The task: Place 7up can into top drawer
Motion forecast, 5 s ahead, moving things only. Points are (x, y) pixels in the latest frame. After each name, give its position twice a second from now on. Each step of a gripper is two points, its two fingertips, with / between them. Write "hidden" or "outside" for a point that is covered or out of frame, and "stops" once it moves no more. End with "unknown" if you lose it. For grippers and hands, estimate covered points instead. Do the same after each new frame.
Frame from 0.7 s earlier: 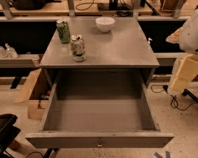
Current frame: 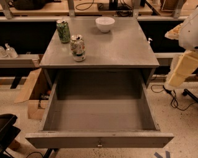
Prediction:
robot gripper: (167, 88)/(166, 35) (147, 74)/(153, 28) (127, 60)/(140, 21) (111, 48)/(129, 14) (104, 50)/(123, 18) (96, 57)/(113, 28) (86, 60)/(103, 35) (77, 59)/(93, 37) (69, 53)/(82, 36) (65, 47)/(75, 35) (65, 47)/(74, 35)

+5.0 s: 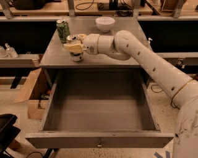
silver 7up can: (75, 48) (70, 47) (71, 56) (78, 71) (86, 82) (92, 82) (91, 89) (87, 96) (84, 99) stops
robot gripper: (65, 47)/(74, 35) (58, 47)/(68, 34) (59, 57)/(69, 42) (65, 72)/(75, 57) (76, 83)/(84, 69) (83, 84)/(90, 72) (82, 91)/(88, 78) (79, 98)/(84, 86) (75, 101)/(81, 89) (75, 100)/(81, 88) (74, 105)/(82, 86)

